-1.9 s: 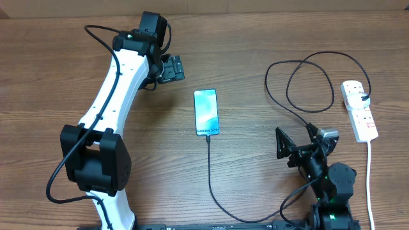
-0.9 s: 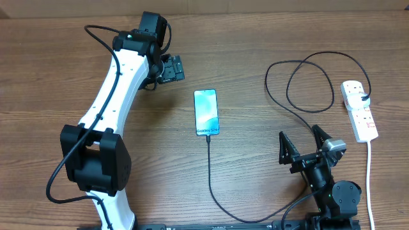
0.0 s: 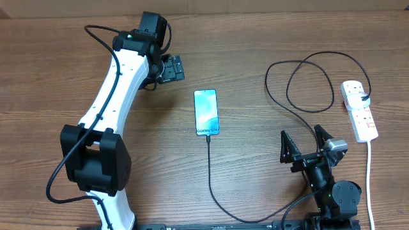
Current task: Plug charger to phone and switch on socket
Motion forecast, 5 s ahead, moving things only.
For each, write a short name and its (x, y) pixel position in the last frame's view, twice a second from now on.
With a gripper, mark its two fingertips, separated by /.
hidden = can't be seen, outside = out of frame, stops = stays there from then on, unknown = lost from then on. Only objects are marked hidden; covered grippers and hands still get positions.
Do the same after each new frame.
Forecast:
robot's left gripper: (147, 84)/(177, 76) (147, 84)/(177, 76) (147, 84)/(177, 76) (147, 84)/(177, 76) (143, 76)/(175, 67) (132, 65)/(168, 54) (124, 68)/(160, 58) (132, 78)/(166, 69) (136, 94)/(168, 86) (142, 101)/(171, 94) (140, 110)/(169, 105)

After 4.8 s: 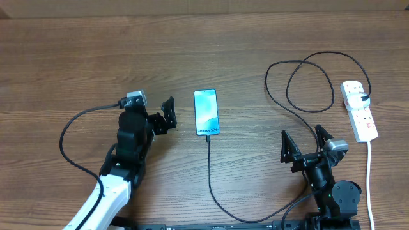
robot's left gripper: (141, 107)/(170, 102) (139, 113)/(168, 109) (138, 123)/(166, 120) (136, 133)/(163, 129) (129, 140)/(157, 135) (122, 139)/(152, 135) (117, 136)/(149, 134) stops

